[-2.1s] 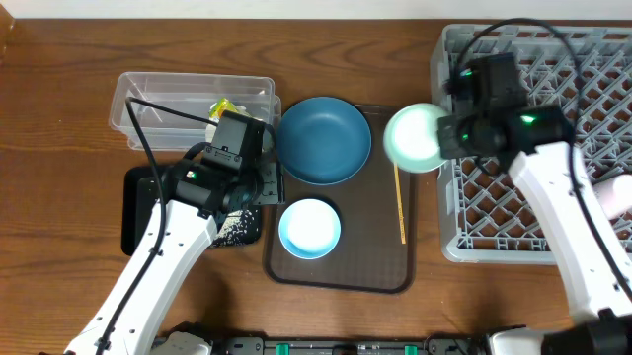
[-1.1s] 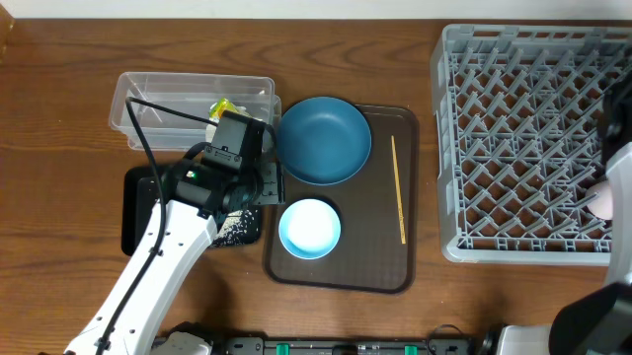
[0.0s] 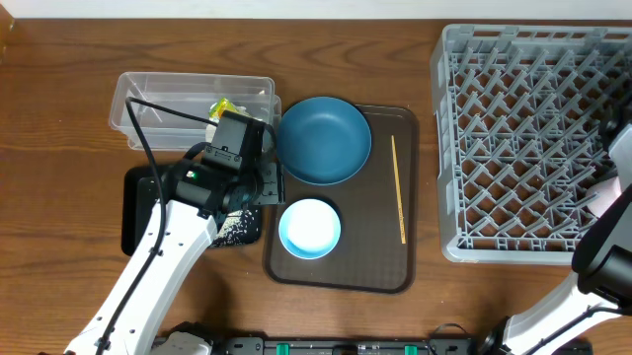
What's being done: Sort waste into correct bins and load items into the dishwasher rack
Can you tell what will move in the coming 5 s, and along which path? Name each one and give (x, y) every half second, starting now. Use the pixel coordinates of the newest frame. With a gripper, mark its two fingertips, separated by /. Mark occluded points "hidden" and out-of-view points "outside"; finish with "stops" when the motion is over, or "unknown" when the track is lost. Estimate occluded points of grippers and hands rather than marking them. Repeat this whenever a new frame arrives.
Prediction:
light blue bowl: (309, 229) (309, 229) (309, 229) (309, 229) (309, 229) (309, 229) (320, 235) (412, 132) (521, 52) hidden hidden
robot's left gripper: (250, 183)/(281, 182) (250, 183)/(281, 182) (250, 183)/(281, 182) (240, 194)/(271, 192) (205, 205)/(237, 196) (187, 209)/(218, 196) stops
robot's right gripper: outside outside (630, 112)/outside (468, 115)/(494, 115) (366, 170)/(389, 161) (331, 218)/(349, 209) (346, 225)/(346, 225) (456, 121)/(456, 121) (600, 65)/(600, 65) outside outside

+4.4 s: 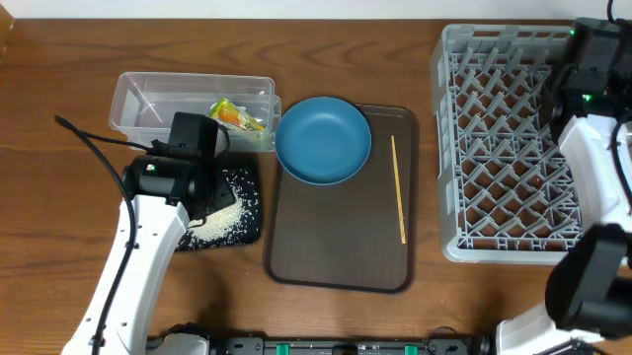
dark blue plate: (323, 140) (323, 140) (323, 140) (323, 140) (323, 140) (323, 140) (329, 147) (378, 99) (531, 33) (583, 42) (582, 59)
robot's right gripper: outside outside (609, 122)/(609, 122) (568, 120)/(600, 121) (450, 88)/(483, 87) (364, 131)/(388, 129) (375, 144)/(375, 144) (417, 110)/(417, 110) (606, 22)/(606, 22) outside (601, 55)/(601, 55)

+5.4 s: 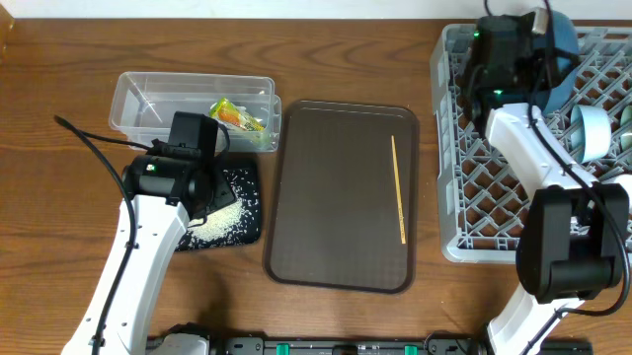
wooden chopstick: (398, 189) (398, 189) (398, 189) (398, 189) (397, 189) (394, 189) (391, 190) (403, 174) (433, 158) (480, 153) hidden
robot's right gripper: (566, 64)/(577, 62) (545, 83)/(574, 77) (482, 82)/(519, 75) (393, 156)/(421, 152) (382, 193)/(407, 190) (386, 196)/(397, 195) (388, 197)/(393, 196) (391, 198)/(391, 198) (439, 147)/(439, 147) (478, 156)/(478, 156) (467, 162)/(477, 162)

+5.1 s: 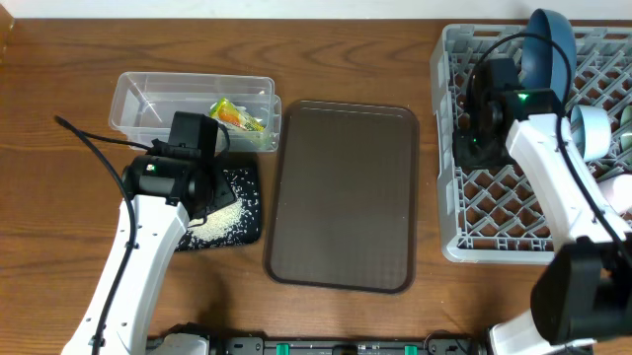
robot's left gripper: (188, 206)/(219, 193) (214, 181)/(245, 175) (224, 208)/(256, 208) (191, 216)/(227, 215) (180, 226)/(217, 224) (170, 226)/(228, 224) stops
robot's right gripper: (468, 160)/(478, 159) (459, 118)/(499, 121) (467, 141)/(518, 149) (474, 175)/(530, 177) (476, 229)/(534, 230) (471, 249)/(528, 251) (473, 250)/(530, 253) (470, 235)/(529, 230) (463, 200)/(521, 194) (454, 205)/(508, 198) (454, 205)/(508, 198)

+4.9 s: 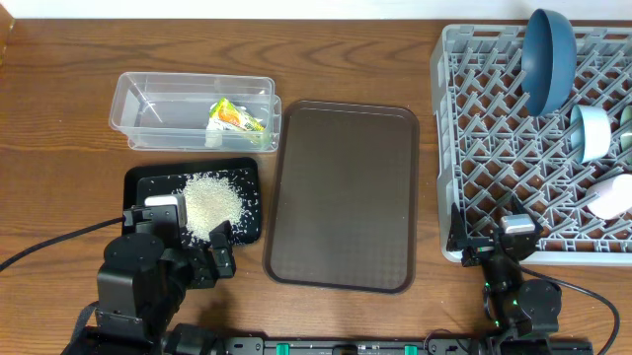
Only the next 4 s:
robot's left gripper: (170, 227)/(228, 224) (170, 227)/(228, 224) (170, 230)/(228, 227) (175, 223)/(228, 219) (183, 199)/(234, 199) stops

